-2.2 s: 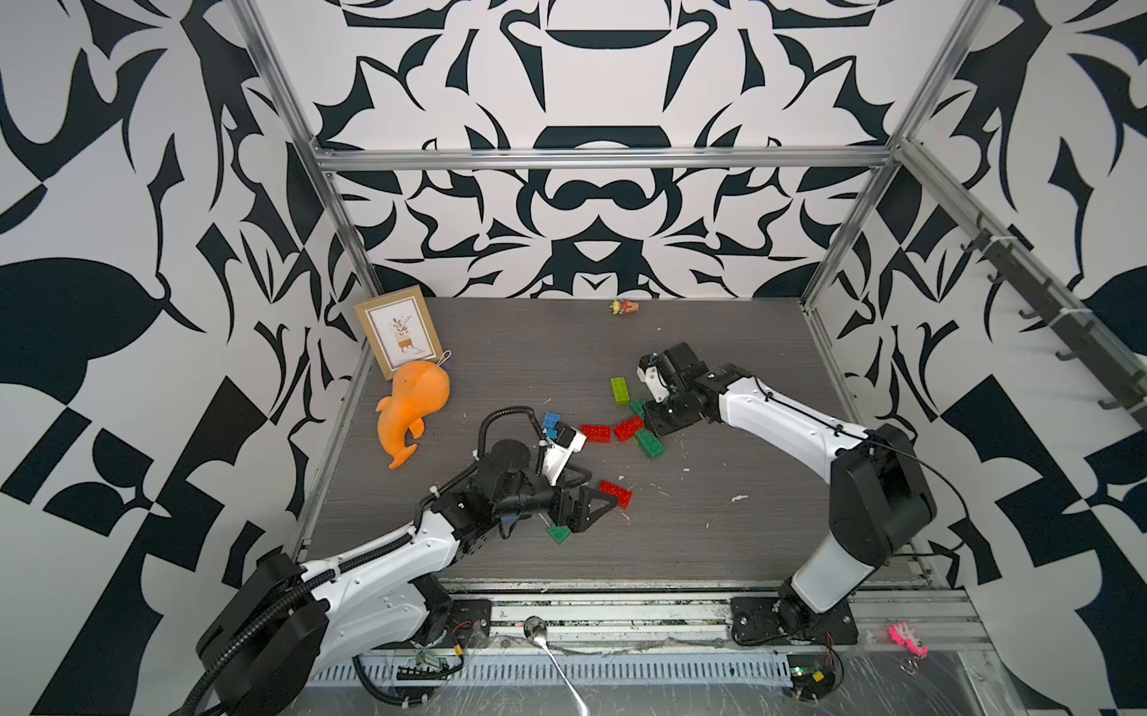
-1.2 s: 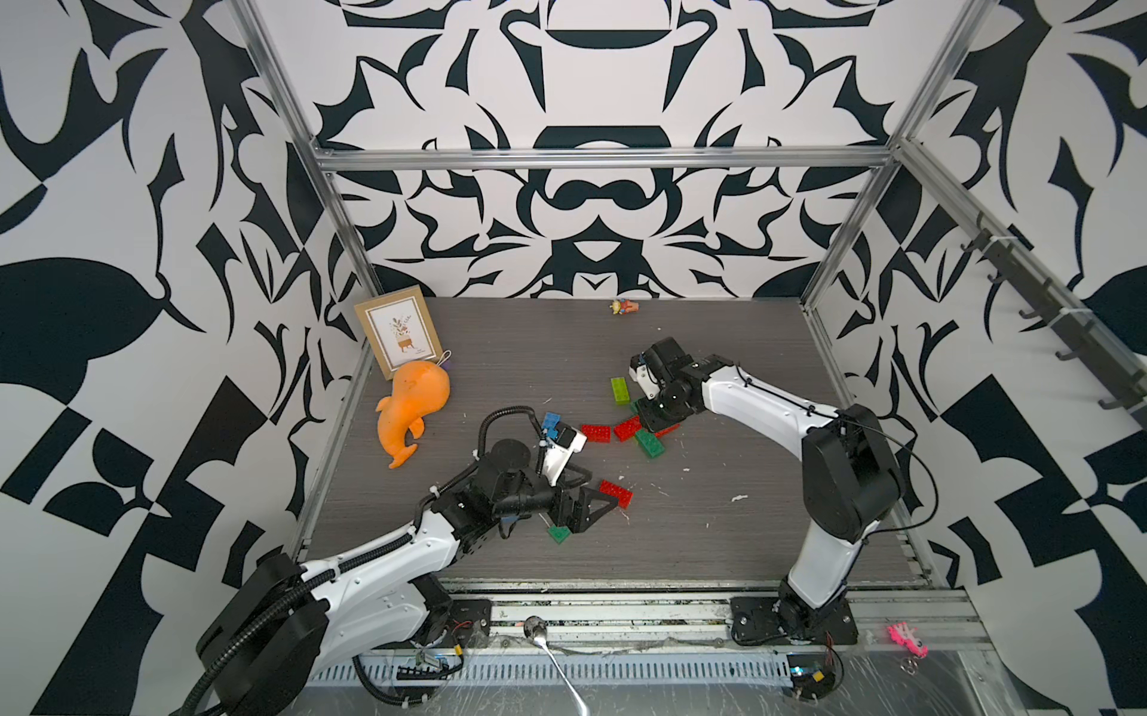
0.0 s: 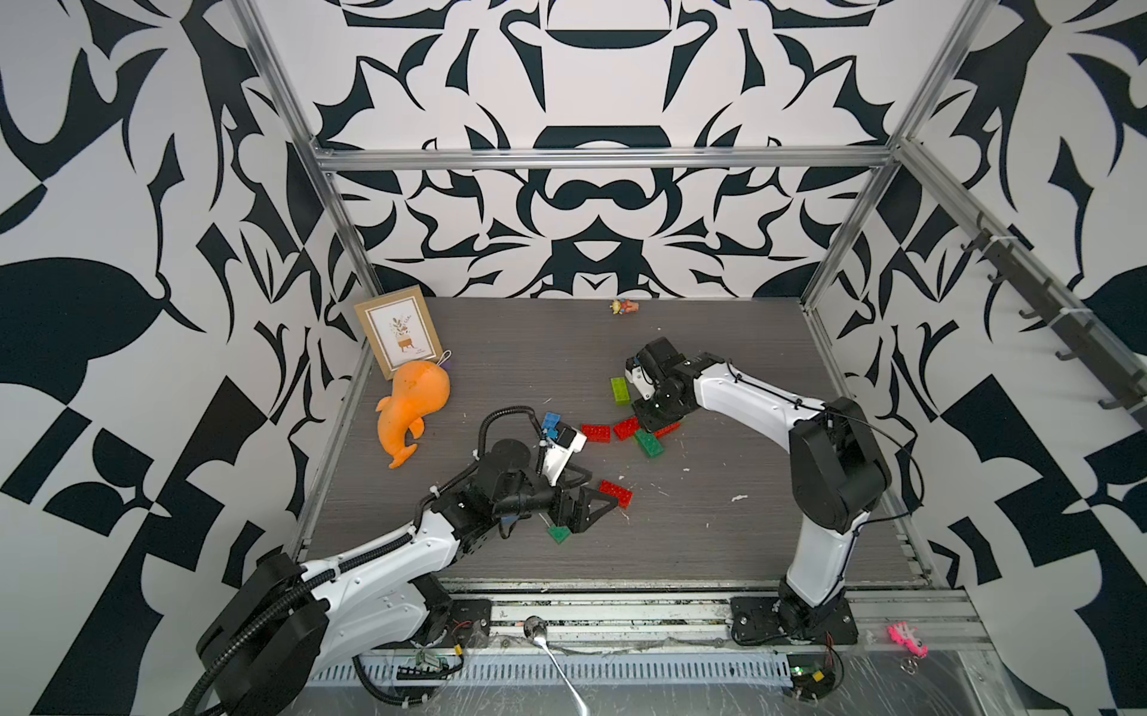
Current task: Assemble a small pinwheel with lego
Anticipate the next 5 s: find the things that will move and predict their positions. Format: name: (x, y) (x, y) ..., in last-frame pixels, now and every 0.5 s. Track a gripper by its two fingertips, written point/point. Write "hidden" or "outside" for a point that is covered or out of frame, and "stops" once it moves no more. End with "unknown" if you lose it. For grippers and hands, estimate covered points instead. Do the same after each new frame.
red and green lego pinwheel: (649, 424) (648, 424) (647, 424) (647, 424) (653, 433) (668, 435) (683, 432) stops
robot's right gripper: (639, 422)/(650, 416) (638, 423)/(650, 418) (637, 424)/(649, 419) (637, 425)/(649, 419) (637, 425)/(649, 419) (658, 427)/(671, 423) (676, 425)/(690, 423) (673, 426)/(687, 425) (665, 410)/(699, 409) (708, 402)/(708, 402) (704, 419)/(704, 419)

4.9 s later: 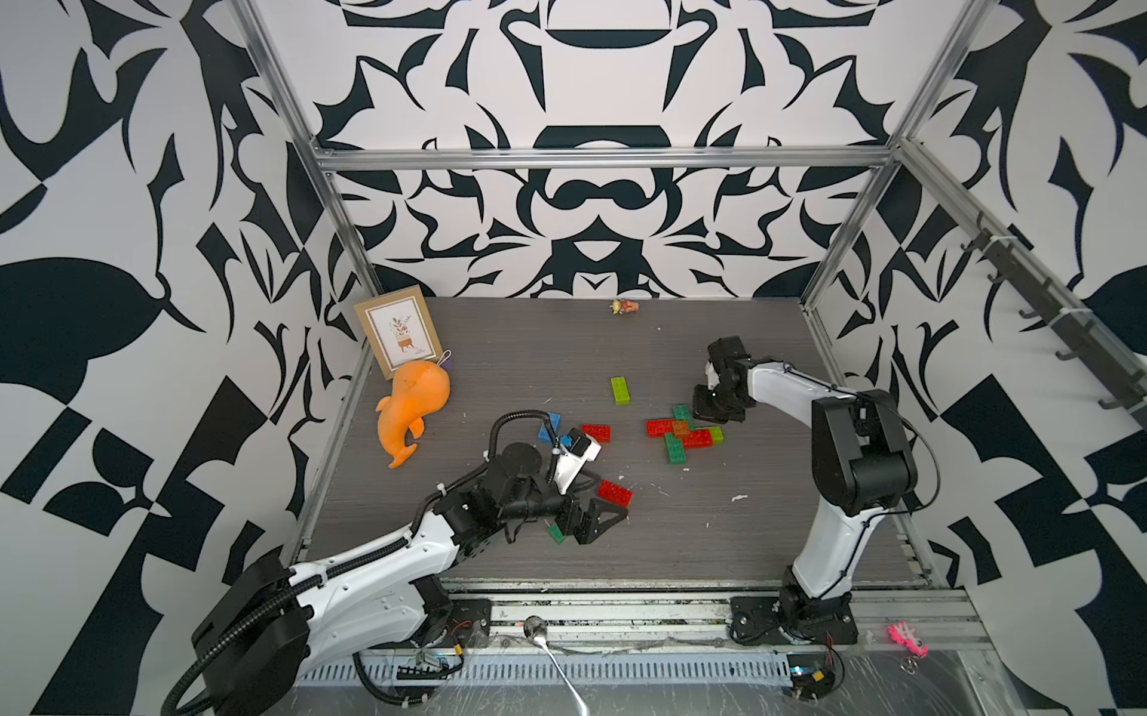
red and green lego pinwheel: (681, 433) (684, 439) (685, 442) (685, 442) (685, 441) (680, 417) (672, 380) stops
robot's left gripper: (600, 479)/(625, 512) (597, 478)/(624, 511) (597, 477)/(624, 510) (594, 473)/(622, 505) (594, 472)/(622, 505) (594, 471)/(622, 504) (591, 468)/(621, 500) (591, 468)/(620, 500) (589, 467)/(619, 498) (578, 464)/(612, 490) (544, 488)/(581, 502)
robot's right gripper: (702, 413)/(702, 413) (707, 451)/(707, 451) (695, 454)/(708, 455) (673, 433)/(700, 433) (676, 428)/(692, 429) (677, 417)/(690, 418) (666, 355)/(679, 356) (662, 355)/(674, 356) (654, 351)/(678, 352) (642, 402)/(674, 395) (618, 515)/(653, 491)

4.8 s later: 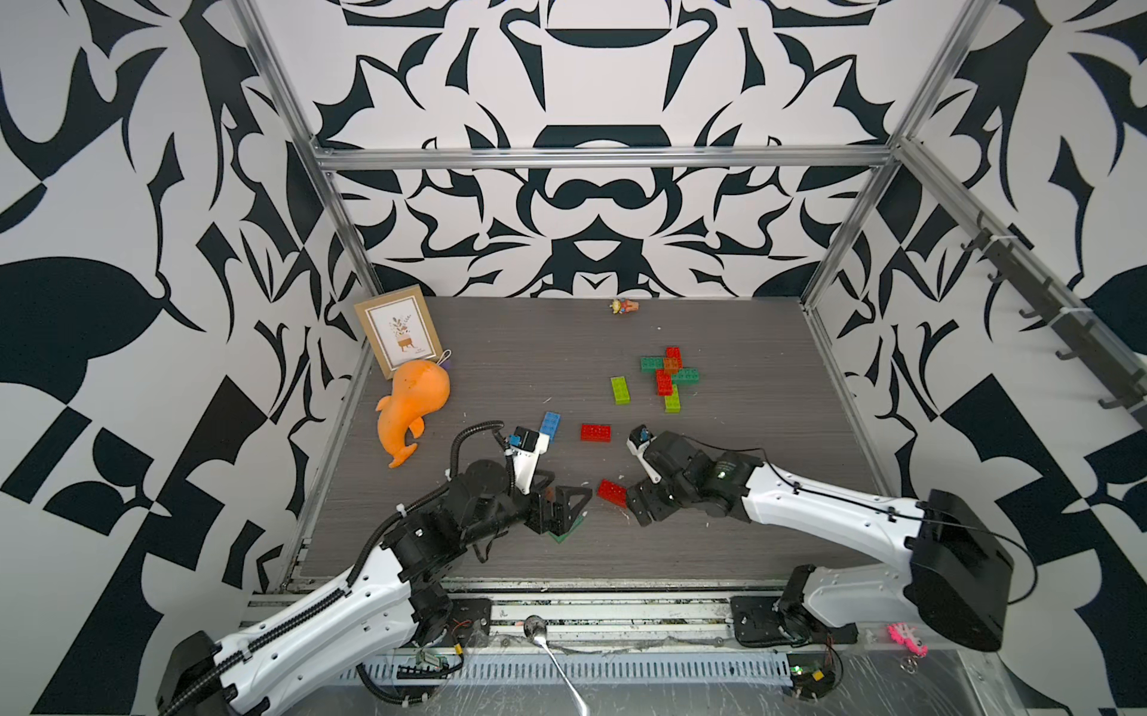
red lego brick: (595, 433) (595, 433) (595, 433) (595, 433) (595, 433) (595, 433) (595, 433) hidden hidden hidden (633, 446)
robot's left gripper: (555, 476)/(591, 493) (540, 492)/(577, 503) (541, 490)/(578, 499) (545, 487)/(583, 498) (553, 480)/(588, 491) (552, 480)/(586, 491) (542, 482)/(576, 494) (535, 460)/(572, 463) (535, 469)/(569, 475) stops
robot's right gripper: (626, 498)/(662, 477) (607, 507)/(634, 489) (613, 495)/(625, 489) (639, 496)/(652, 493) (632, 497)/(645, 496) (620, 505)/(645, 502) (613, 482)/(653, 468) (595, 451)/(629, 427) (580, 440)/(607, 417) (585, 426)/(597, 417) (610, 432)/(621, 427)

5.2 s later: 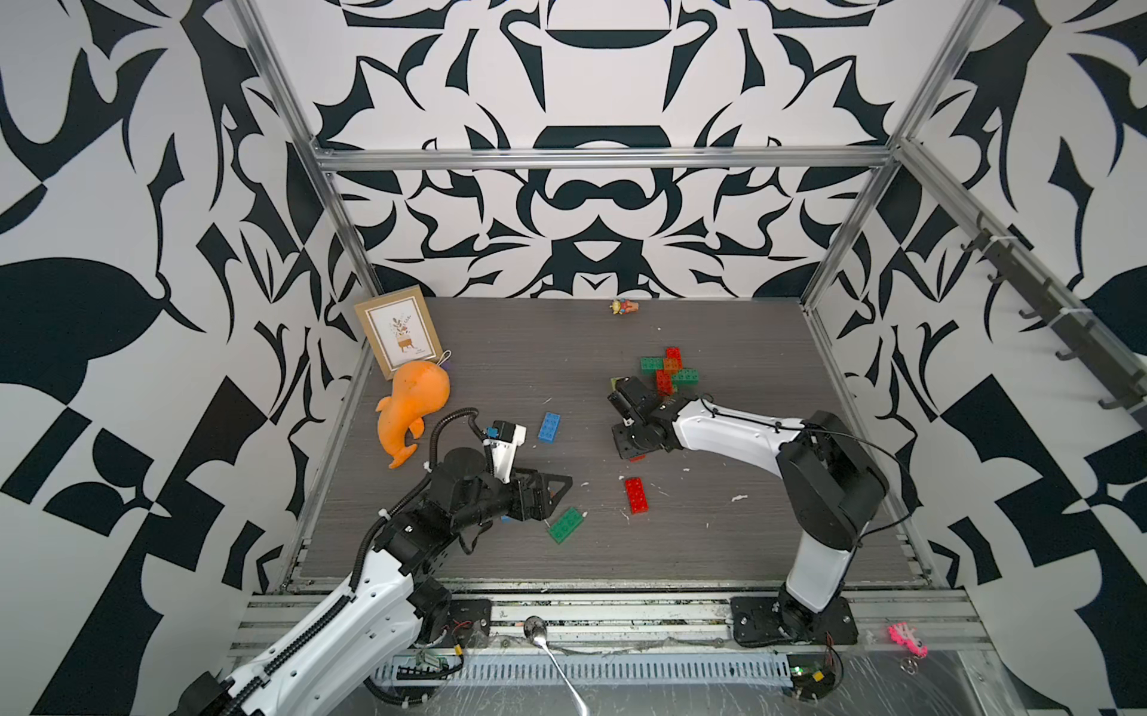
robot's left gripper: (537, 474)/(571, 481) (542, 475)/(573, 484) (541, 473)/(573, 483) (541, 473)/(572, 484) (541, 473)/(572, 484) (540, 473)/(571, 483) (540, 473)/(571, 483) (540, 473)/(571, 483) (540, 472)/(570, 483) (544, 486)/(577, 499) (555, 501)/(594, 524)
robot's right gripper: (621, 440)/(633, 436) (622, 449)/(635, 447) (620, 456)/(633, 454) (619, 458)/(635, 456) (618, 465)/(638, 461) (620, 466)/(635, 464) (621, 469)/(634, 466) (618, 470)/(637, 467) (613, 463)/(642, 457) (614, 400)/(638, 397) (609, 392)/(629, 390)

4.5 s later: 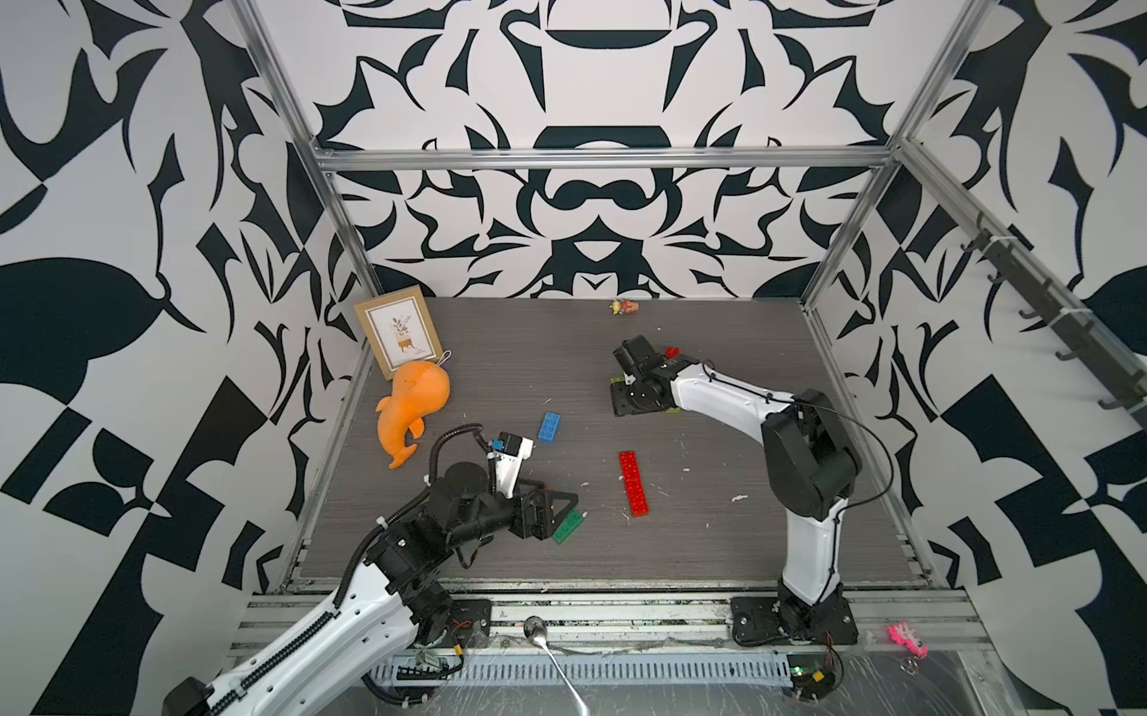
robot's left gripper: (544, 486)/(576, 499) (555, 501)/(594, 524) (551, 492)/(591, 514) (553, 490)/(594, 513) (566, 489)/(604, 513) (583, 500)/(616, 522) stops
robot's right gripper: (614, 400)/(638, 397) (609, 392)/(629, 390) (605, 378)/(624, 378) (611, 380)/(623, 380) (632, 406)/(645, 404) (646, 478)/(659, 476) (636, 483)/(649, 481) stops

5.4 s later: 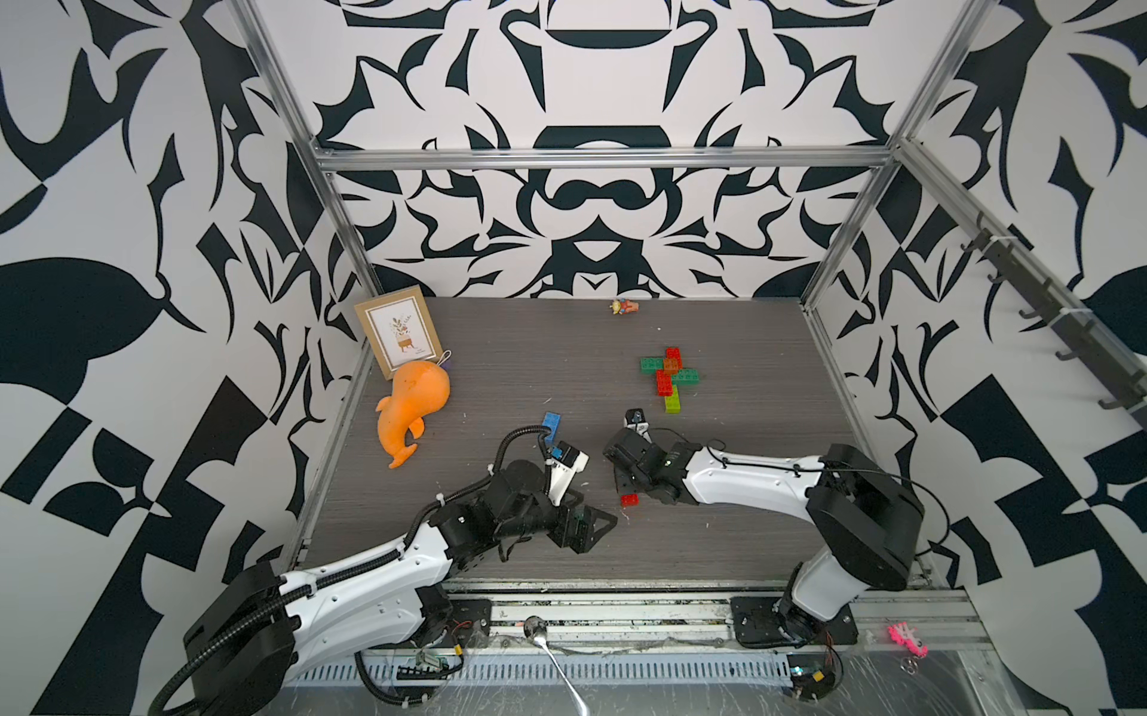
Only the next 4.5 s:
red lego brick: (627, 490) (620, 471) (625, 461) stops
robot's right gripper: (625, 471)/(639, 470) (618, 450)/(631, 448) (622, 439)/(634, 437) (623, 442)/(637, 440) (620, 443)/(639, 440) (624, 442)/(643, 440) (625, 445)/(640, 443) stops

